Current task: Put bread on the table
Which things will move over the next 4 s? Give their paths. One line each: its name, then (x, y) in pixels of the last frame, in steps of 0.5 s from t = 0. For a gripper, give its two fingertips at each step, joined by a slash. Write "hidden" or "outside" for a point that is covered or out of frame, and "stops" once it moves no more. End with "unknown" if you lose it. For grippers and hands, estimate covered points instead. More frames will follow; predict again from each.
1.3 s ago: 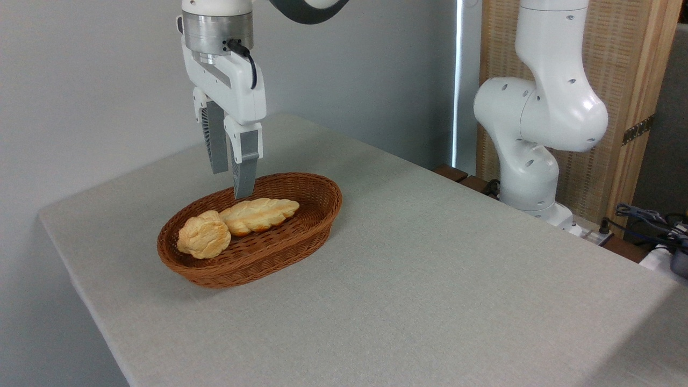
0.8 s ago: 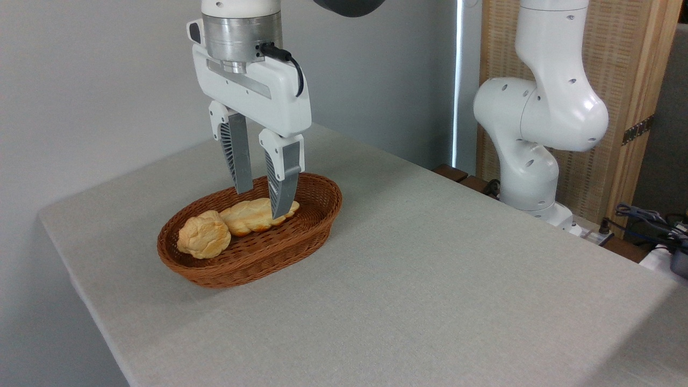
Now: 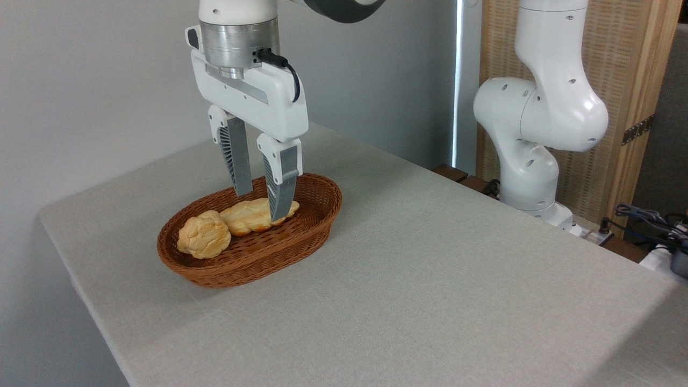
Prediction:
round bread roll: (204, 234) (204, 234) (204, 234) (204, 234) (204, 234) (224, 239) (250, 245) (270, 256) (271, 287)
robot gripper: (244, 193)/(278, 219) (214, 187)/(236, 214) (206, 194)/(225, 221) (203, 204)/(221, 230) (200, 214)/(217, 240) (218, 220)/(236, 244) (242, 225)/(260, 246) (261, 229)/(281, 248) (262, 227)/(291, 250)

